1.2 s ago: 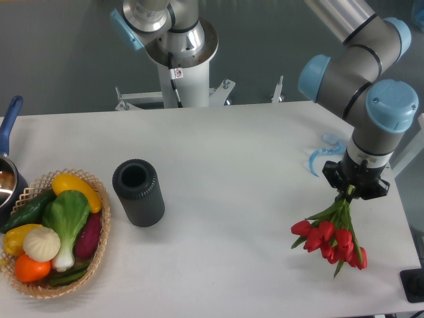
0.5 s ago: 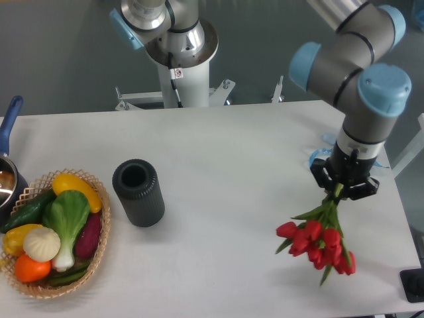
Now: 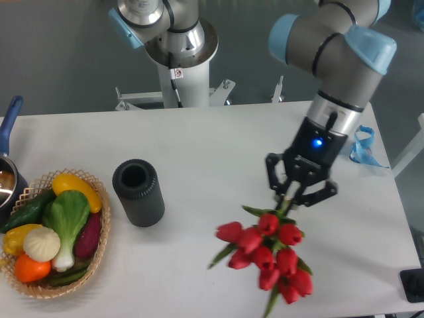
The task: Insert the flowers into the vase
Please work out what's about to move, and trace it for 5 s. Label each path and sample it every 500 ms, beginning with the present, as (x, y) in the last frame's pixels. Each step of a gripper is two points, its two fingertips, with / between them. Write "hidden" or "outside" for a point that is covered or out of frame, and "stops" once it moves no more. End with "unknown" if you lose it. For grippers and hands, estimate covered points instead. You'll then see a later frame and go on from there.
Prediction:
red tulip bouquet: (266, 250) (184, 199) (126, 141) (112, 132) (109, 140) (108, 150) (104, 158) (101, 164) (111, 172) stops
gripper: (280, 214)/(280, 214) (192, 186)/(192, 186) (139, 143)/(139, 143) (132, 144)/(132, 144) (129, 151)/(129, 151) (131, 159)/(129, 157) (128, 168)/(126, 165) (129, 172)/(123, 163) (149, 180)/(127, 149) (177, 177)/(150, 148) (225, 169)/(192, 145)

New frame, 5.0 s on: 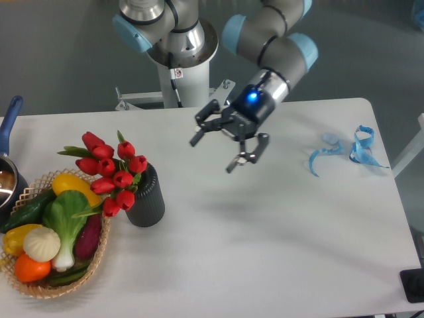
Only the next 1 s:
gripper: (225, 169)/(192, 145) (286, 175)/(249, 156) (317, 173)/(281, 159)

